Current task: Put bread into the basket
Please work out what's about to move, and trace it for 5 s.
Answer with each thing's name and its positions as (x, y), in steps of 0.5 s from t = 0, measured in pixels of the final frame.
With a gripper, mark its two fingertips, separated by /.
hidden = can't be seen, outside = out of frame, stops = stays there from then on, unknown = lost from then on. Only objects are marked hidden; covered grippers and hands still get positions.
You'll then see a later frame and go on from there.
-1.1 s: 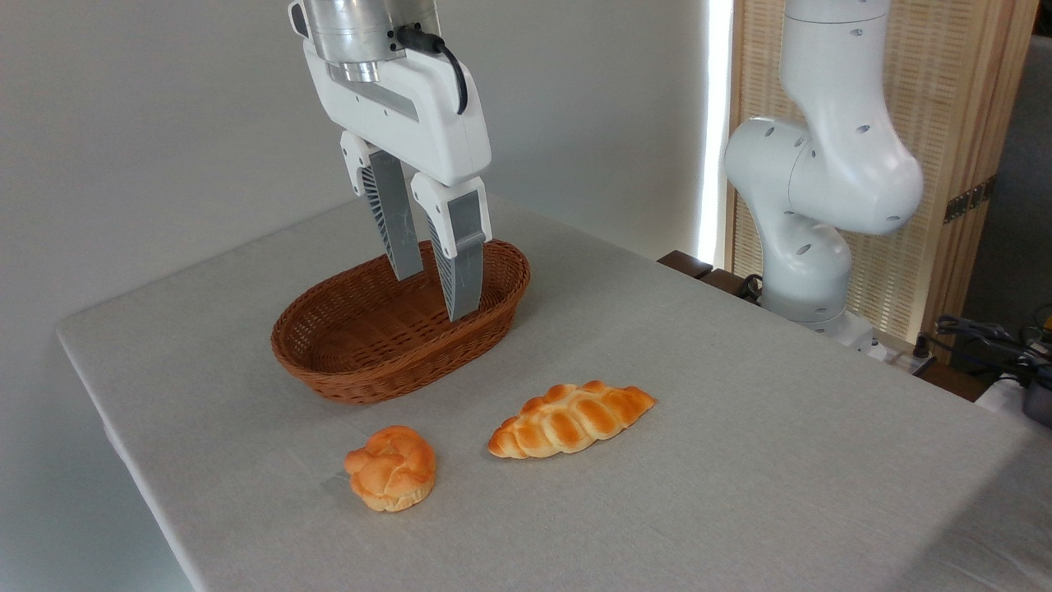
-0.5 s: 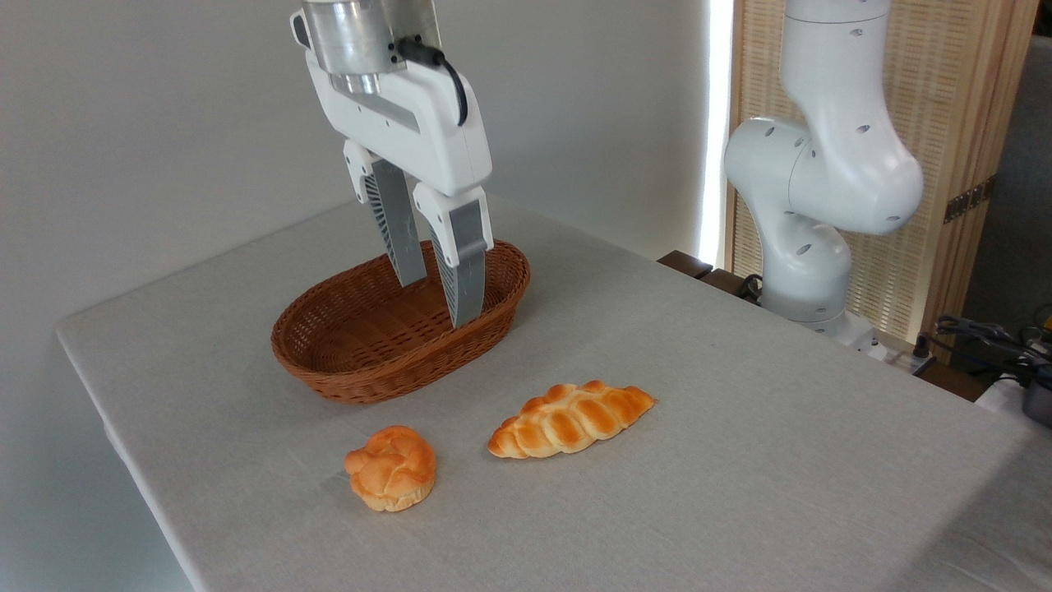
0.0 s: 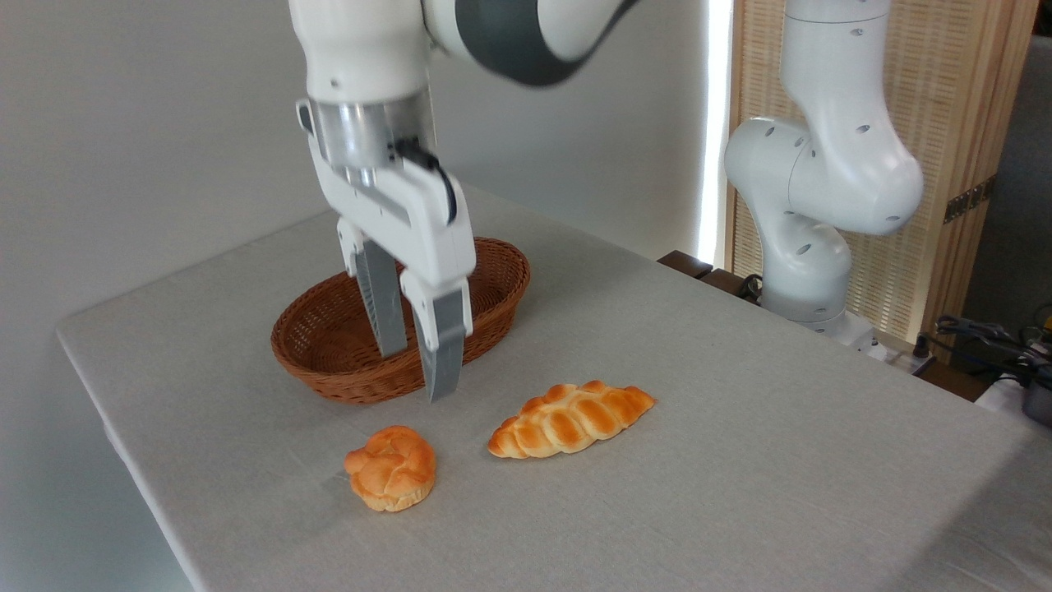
round bread roll: (391, 469) (391, 469) (389, 469) (386, 469) (369, 462) (338, 411) (345, 335) (340, 323) (338, 335) stops
white gripper with gray fingers: (393, 352)/(442, 396) (379, 418)/(419, 464) (377, 442)/(408, 480) (379, 446)/(403, 475) (368, 440)/(382, 459) (339, 388)/(352, 404) (346, 317)/(356, 330) (340, 305)/(348, 318) (333, 313)/(343, 327) (327, 279)/(356, 313) (341, 283)/(393, 324)

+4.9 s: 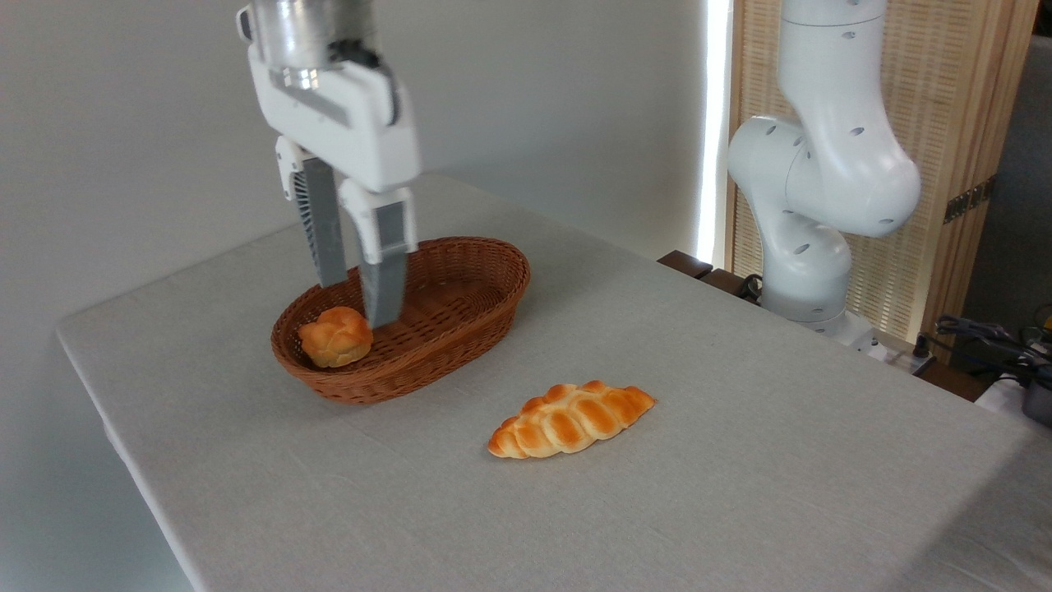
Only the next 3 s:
white gripper with gray fingers: (332, 283)/(381, 324) (378, 283)/(439, 324) (382, 278)/(440, 317) (386, 272)/(441, 311) (391, 270)/(443, 308) (396, 278)/(449, 316) (395, 285)/(449, 324)

